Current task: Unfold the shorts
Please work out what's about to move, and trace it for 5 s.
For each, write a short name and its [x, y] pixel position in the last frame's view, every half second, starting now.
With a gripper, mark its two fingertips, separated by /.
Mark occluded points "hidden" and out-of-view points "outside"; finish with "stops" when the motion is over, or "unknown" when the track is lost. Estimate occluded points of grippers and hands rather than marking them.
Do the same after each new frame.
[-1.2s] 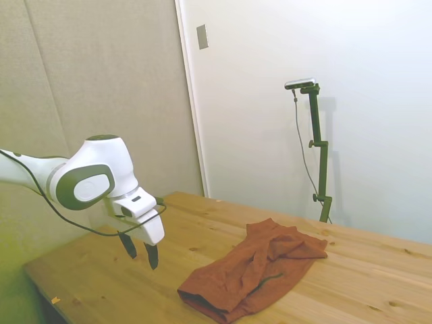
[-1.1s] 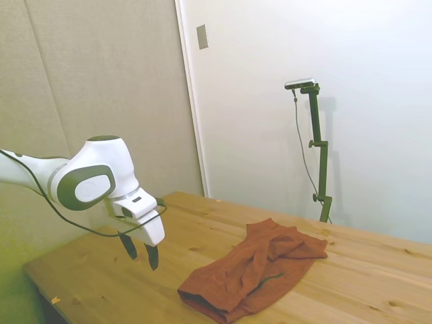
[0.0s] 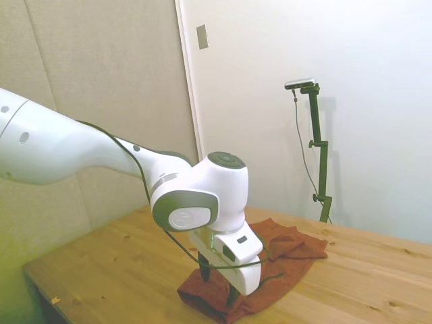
gripper: [229, 303]/[208, 280] [243, 306]/[220, 279] [225, 307]/[204, 280] [224, 308]/[203, 281] [221, 300]/[210, 287] [222, 298]/[219, 295] [234, 298]/[234, 298] [230, 276]/[230, 276] [184, 253]/[184, 253] [175, 256]/[168, 252] [159, 246]/[143, 238]

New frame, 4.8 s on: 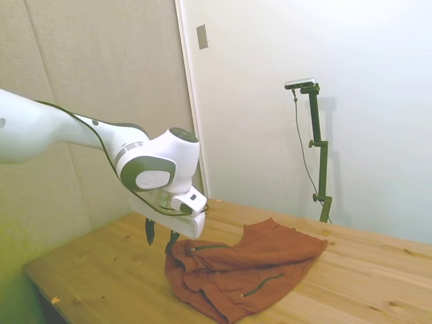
rust-orange shorts: [243, 268] [244, 269] [244, 269] [244, 269] [244, 269] [244, 269] [244, 269] [245, 267] [245, 266] [244, 264] [238, 260]
gripper: [166, 250]/[153, 243] [182, 232]/[163, 222] [275, 245]/[255, 228] [292, 248]/[277, 228] [311, 257]/[296, 237] [313, 260]/[299, 240] [311, 256]/[302, 243] [308, 248]/[306, 244] [279, 215]/[279, 215] [246, 195]/[246, 195] [225, 191]/[225, 191]

